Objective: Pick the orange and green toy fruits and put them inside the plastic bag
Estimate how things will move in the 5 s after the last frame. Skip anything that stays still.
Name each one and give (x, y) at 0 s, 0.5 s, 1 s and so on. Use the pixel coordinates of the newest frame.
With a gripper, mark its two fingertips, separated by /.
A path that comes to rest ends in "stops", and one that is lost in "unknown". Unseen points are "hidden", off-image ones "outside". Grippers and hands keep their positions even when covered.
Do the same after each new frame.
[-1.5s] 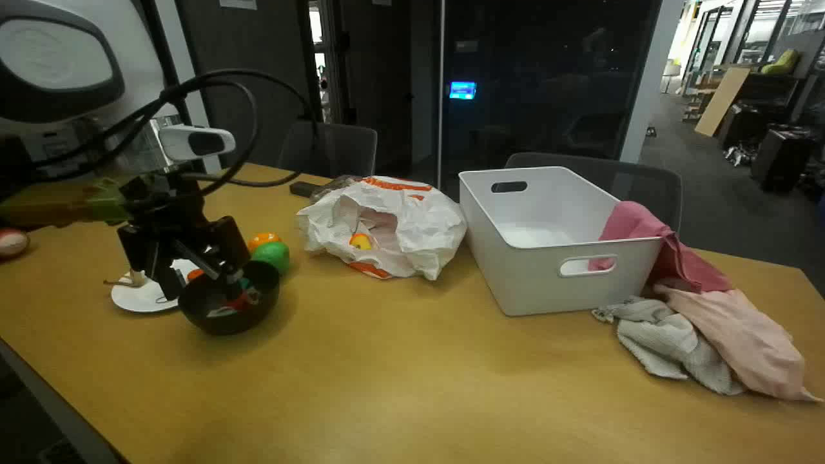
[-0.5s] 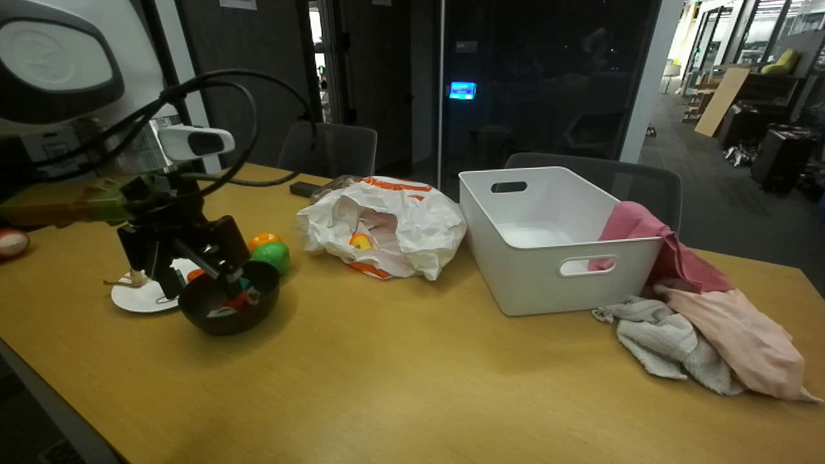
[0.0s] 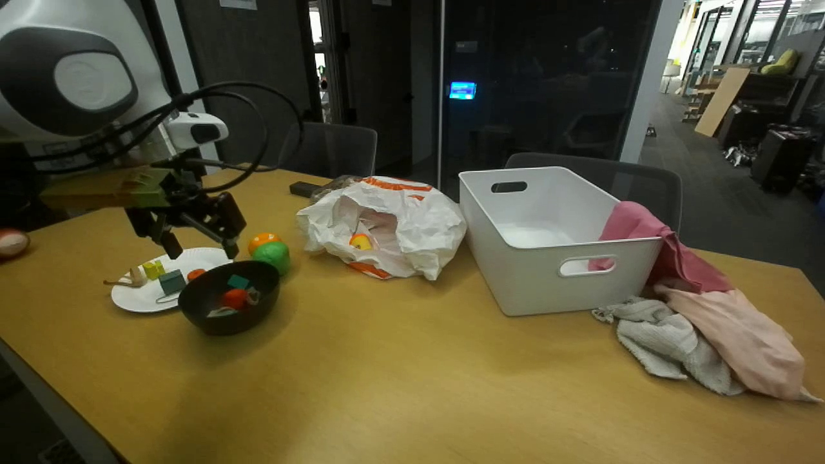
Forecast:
green toy fruit: (271, 259) (271, 259) (271, 259) (271, 259) (271, 259) (267, 248) (278, 197) (314, 191) (336, 214) (348, 217) (361, 220)
gripper: (234, 255)/(182, 256) (240, 243)/(193, 243) (250, 239)/(207, 253) (280, 237)/(242, 253) (289, 249)/(259, 262) (285, 240)/(256, 253) (289, 182)/(264, 200) (332, 175)/(310, 195) (350, 208)/(327, 224) (368, 207)/(345, 223) (360, 201)/(329, 214)

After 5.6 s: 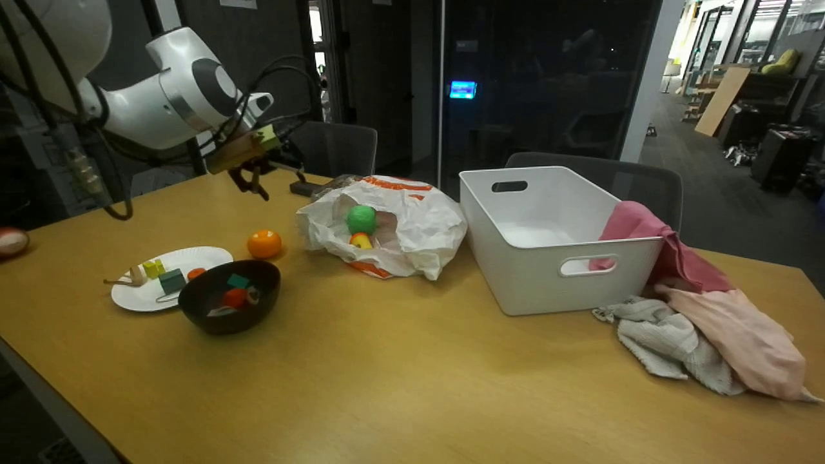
orange toy fruit: (264, 246) (264, 246) (264, 242) (263, 239) (261, 238) (259, 236) (258, 235) (259, 220) (282, 197) (332, 186) (351, 199)
gripper: (305, 183)/(271, 199) (252, 230)/(210, 236) (264, 244)/(224, 252) (274, 243)/(240, 253) (273, 241)/(252, 247) (274, 240)/(237, 250) (277, 235)/(243, 247) (276, 232)/(248, 242) (295, 178)/(267, 188) (353, 182)/(326, 189) (365, 215)/(338, 220)

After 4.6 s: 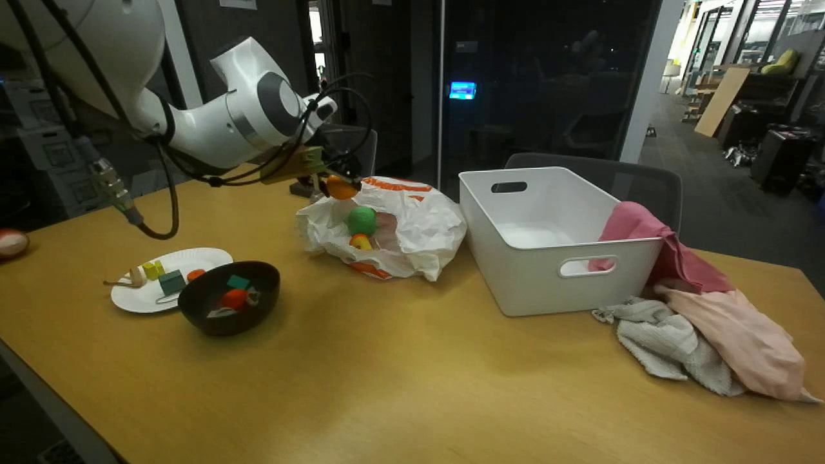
green toy fruit: (362, 220) (370, 223) (377, 225) stops
orange toy fruit: (342, 184) (353, 203) (364, 221) (375, 229) (386, 232) (396, 234) (398, 235) (396, 235) stops
gripper: (360, 190)/(332, 196) (364, 218)/(338, 224) (372, 233)/(348, 239) (390, 226)/(367, 234) (387, 222)/(360, 231) (380, 202)/(353, 212) (348, 194)/(318, 201) (327, 216)/(294, 224) (334, 239)/(300, 250) (339, 238)/(322, 245) (333, 239)/(332, 240)

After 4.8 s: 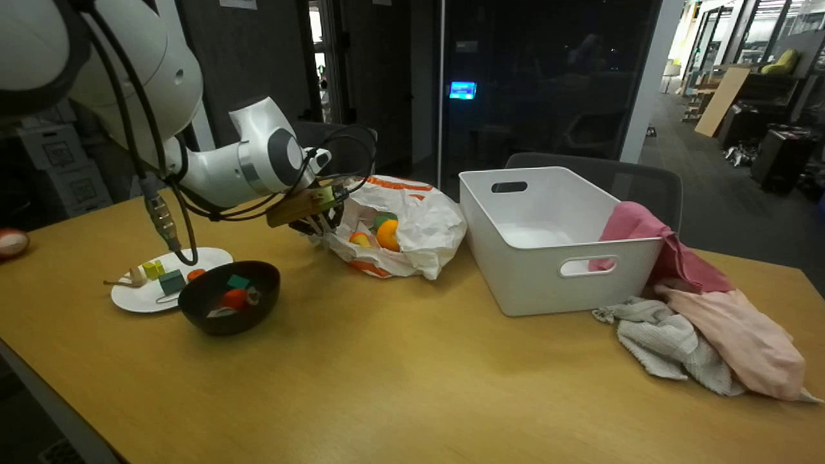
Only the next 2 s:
orange toy fruit: (393, 235) (386, 236) (378, 238) stops
yellow-red toy fruit: (360, 242) hidden hidden (333, 244) (333, 244)
gripper: (336, 240)/(330, 242) (327, 215)/(324, 216) (315, 173)/(312, 175) (316, 224)/(313, 225) (313, 209)/(298, 214)

